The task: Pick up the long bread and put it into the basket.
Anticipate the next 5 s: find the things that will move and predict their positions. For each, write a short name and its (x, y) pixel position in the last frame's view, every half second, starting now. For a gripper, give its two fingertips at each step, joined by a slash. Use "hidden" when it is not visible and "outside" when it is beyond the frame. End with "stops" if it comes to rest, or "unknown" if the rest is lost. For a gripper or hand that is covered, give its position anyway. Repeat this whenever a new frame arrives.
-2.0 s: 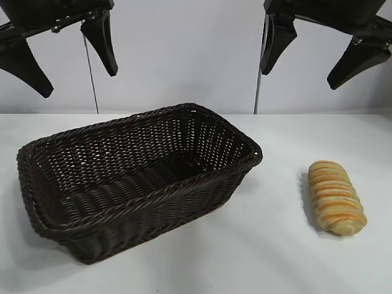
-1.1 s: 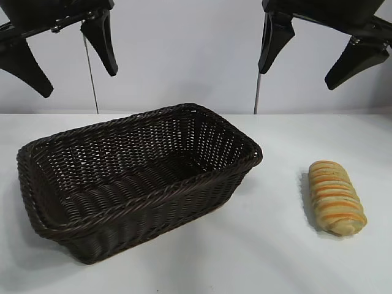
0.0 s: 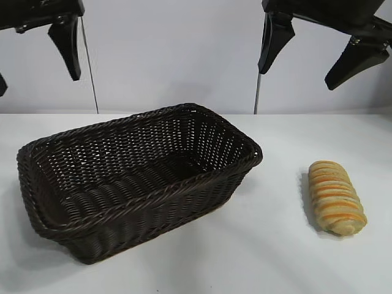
dark wicker basket: (138, 183) (138, 183) (138, 183) (146, 182) (146, 185) (148, 164) (159, 149) (175, 159) (189, 173) stops
left gripper: (2, 94)/(77, 80) (0, 176)/(72, 160) (15, 219)/(86, 186) (37, 205)/(67, 195) (38, 198)/(60, 195) (41, 163)/(62, 162) (57, 139)/(76, 141) (75, 147)/(93, 151) (89, 163)/(109, 167) (84, 157)/(118, 156) (57, 147)/(118, 125)

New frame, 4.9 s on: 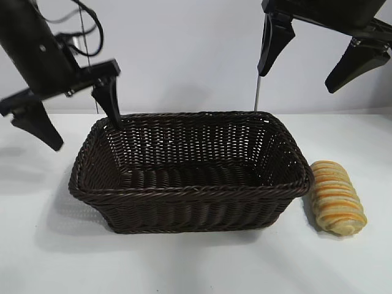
long striped bread: (336, 198) (336, 198) (336, 198) (336, 198) (336, 198) (336, 198) (336, 198) (336, 198) (339, 197) (346, 155) (322, 88)
left gripper: (58, 149)/(119, 127) (50, 134)/(113, 110) (42, 119)/(107, 93) (35, 104)/(101, 75) (37, 102)/(103, 73) stops
right gripper: (261, 76)/(330, 92) (261, 76)/(330, 93) (261, 76)/(330, 93) (262, 77)/(330, 93) (278, 86)/(349, 96) (326, 111)/(383, 119) (328, 157)/(391, 165) (319, 177)/(386, 188) (332, 194)/(354, 195) (340, 149)/(359, 150) (314, 82)/(332, 81)

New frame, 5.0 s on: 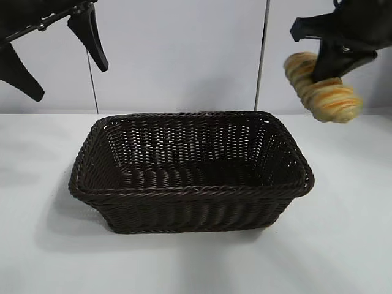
long striped bread: (322, 88) (277, 112) (232, 137) (196, 155) (190, 163) (187, 170) stops
right gripper: (314, 82)/(332, 81) (276, 110)/(283, 106) (237, 137)/(235, 131) (205, 158)/(195, 150) (192, 158)/(201, 148) (190, 130)/(231, 112) (248, 84)/(313, 90) (284, 79)/(355, 92) (288, 79)/(360, 93) (285, 77)/(358, 95) (279, 74)/(353, 97)

